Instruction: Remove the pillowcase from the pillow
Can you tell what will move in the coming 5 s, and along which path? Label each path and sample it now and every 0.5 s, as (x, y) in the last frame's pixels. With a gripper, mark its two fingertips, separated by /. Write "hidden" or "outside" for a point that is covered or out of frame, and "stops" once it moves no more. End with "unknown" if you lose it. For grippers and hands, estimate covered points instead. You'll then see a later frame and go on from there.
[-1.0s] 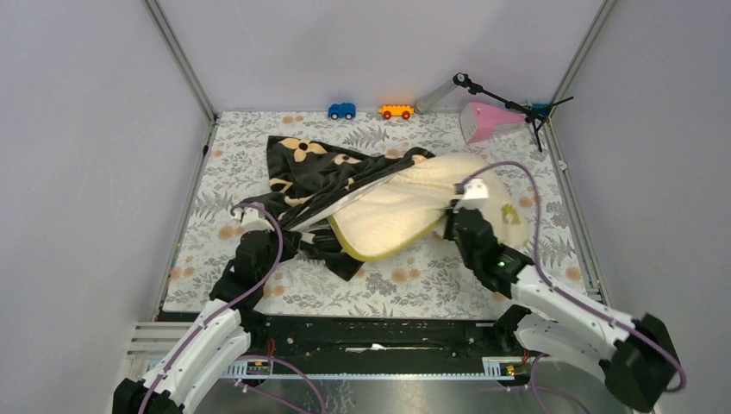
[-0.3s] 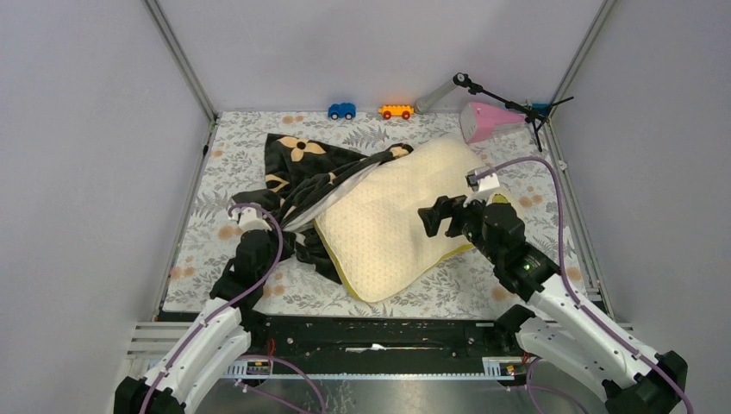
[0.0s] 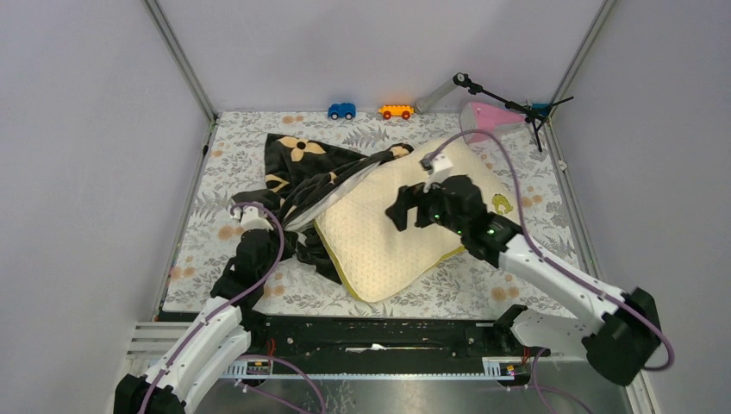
cream pillow with yellow trim: (409, 216) (409, 216) (411, 214) (454, 195) (459, 192) (460, 192) (448, 183) (435, 194) stops
black floral pillowcase: (318, 194) (318, 194) (318, 194) (324, 201) (317, 204) (299, 212) (304, 205) (296, 200) (288, 200) stops
robot's left gripper: (294, 234)/(295, 234) (296, 234)/(297, 234) (298, 234)/(298, 234) (299, 235)/(300, 234) (281, 236)/(281, 236) (246, 249)/(247, 248) (264, 200)/(264, 199) (249, 208)/(268, 183) (254, 208)/(284, 199) (248, 211)/(280, 206) (249, 198)/(281, 193)
robot's right gripper: (386, 211)/(413, 200) (344, 246)/(370, 229) (367, 232)/(367, 232) (449, 219)/(449, 219) (442, 225)/(442, 225) (447, 219)/(448, 219) (407, 177)/(438, 179) (448, 188)/(481, 192) (476, 204)/(509, 210) (474, 201)/(505, 205) (478, 197)/(509, 201)

